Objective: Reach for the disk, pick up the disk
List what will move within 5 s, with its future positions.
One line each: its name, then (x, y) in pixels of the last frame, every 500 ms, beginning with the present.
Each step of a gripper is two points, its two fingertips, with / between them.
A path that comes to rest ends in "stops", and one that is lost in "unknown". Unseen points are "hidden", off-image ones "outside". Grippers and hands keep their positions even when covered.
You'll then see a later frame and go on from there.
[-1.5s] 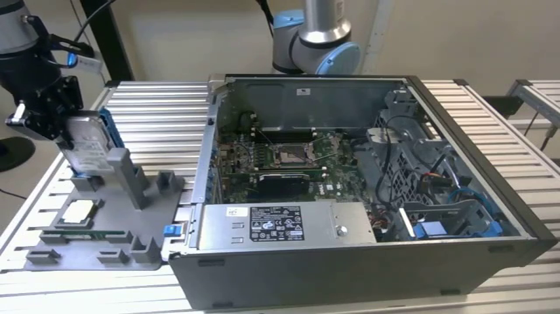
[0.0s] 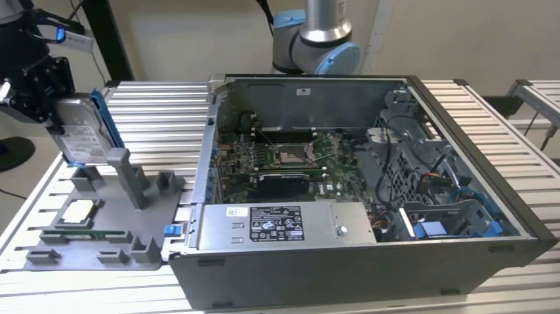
hard disk in blue caddy: (85, 129) (83, 124) (81, 119) (78, 114) (75, 106) (71, 98) (65, 87) (58, 75) (52, 63) (47, 53) (43, 45)
gripper: (65, 129)/(65, 129) (61, 122)/(61, 122) (57, 116)/(57, 116) (55, 112)/(55, 112) (51, 106)/(51, 106) (45, 97)/(45, 97) (39, 87)/(39, 87) (33, 77)/(33, 77) (26, 65)/(26, 65) (18, 52)/(18, 52) (10, 40)/(10, 40)

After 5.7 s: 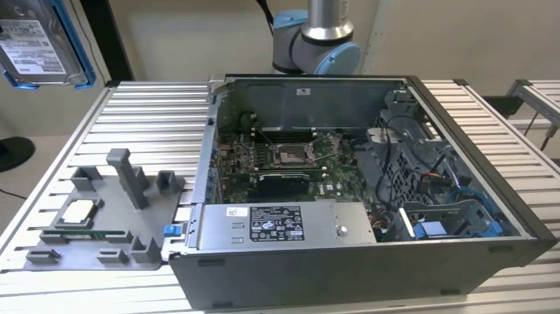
hard disk in blue caddy: (37, 33) (37, 33) (42, 33) (50, 33) (58, 33) (67, 33) (75, 33) (83, 33) (92, 33) (101, 33) (109, 33)
gripper: (4, 30)/(4, 30) (5, 30)/(5, 30) (11, 30)/(11, 30) (18, 30)/(18, 30) (26, 30)/(26, 30) (36, 30)/(36, 30) (45, 30)/(45, 30) (54, 30)/(54, 30) (63, 30)/(63, 30) (73, 30)/(73, 30) (82, 30)/(82, 30)

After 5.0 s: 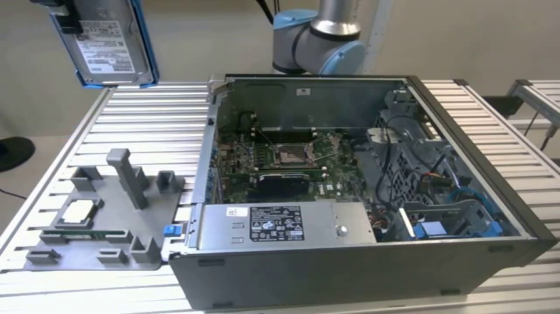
hard disk in blue caddy: (109, 33) (117, 33) (124, 33) (132, 33) (140, 33) (149, 33) (158, 33) (168, 33) (179, 33) (192, 33) (207, 33)
gripper: (82, 30)/(82, 30) (90, 30)/(90, 30) (99, 30)/(99, 30) (108, 30)/(108, 30) (117, 30)/(117, 30) (126, 30)/(126, 30) (136, 30)/(136, 30) (146, 30)/(146, 30) (160, 30)/(160, 30) (175, 30)/(175, 30) (190, 30)/(190, 30)

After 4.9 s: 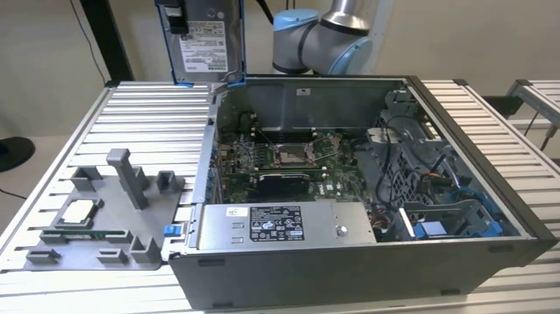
hard disk in blue caddy: (204, 33) (218, 33) (233, 33) (246, 33) (259, 33) (270, 33) (283, 33) (296, 33) (309, 33) (322, 33) (335, 33)
gripper: (187, 30)/(187, 30) (202, 30)/(202, 30) (215, 30)/(215, 30) (229, 30)/(229, 30) (243, 30)/(243, 30) (256, 30)/(256, 30) (269, 30)/(269, 30) (281, 30)/(281, 30) (293, 30)/(293, 30) (306, 30)/(306, 30) (319, 30)/(319, 30)

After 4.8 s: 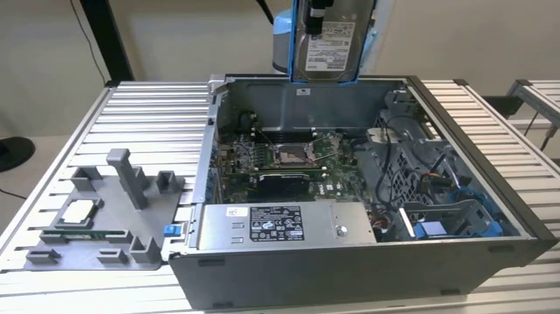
hard disk in blue caddy: (330, 33) (343, 33) (357, 33) (371, 33) (384, 33) (397, 33) (407, 33) (415, 33) (416, 33) (418, 34) (420, 36)
gripper: (314, 30)/(314, 30) (327, 30)/(327, 30) (342, 30)/(342, 30) (355, 31)/(355, 31) (369, 31)/(369, 31) (382, 31)/(382, 31) (393, 31)/(393, 31) (401, 31)/(401, 31) (401, 31)/(401, 31) (403, 32)/(403, 32) (405, 33)/(405, 33)

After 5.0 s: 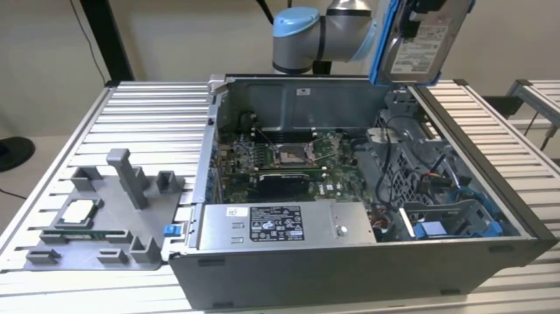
hard disk in blue caddy: (420, 36) (423, 37) (426, 40) (428, 42) (431, 44) (434, 46) (437, 48) (440, 50) (442, 52) (445, 55) (446, 56)
gripper: (405, 33)/(405, 33) (407, 35)/(407, 35) (410, 37)/(410, 37) (413, 40)/(413, 40) (415, 42)/(415, 42) (418, 44)/(418, 44) (420, 46)/(420, 46) (422, 48)/(422, 48) (425, 50)/(425, 50) (427, 52)/(427, 52) (430, 54)/(430, 54)

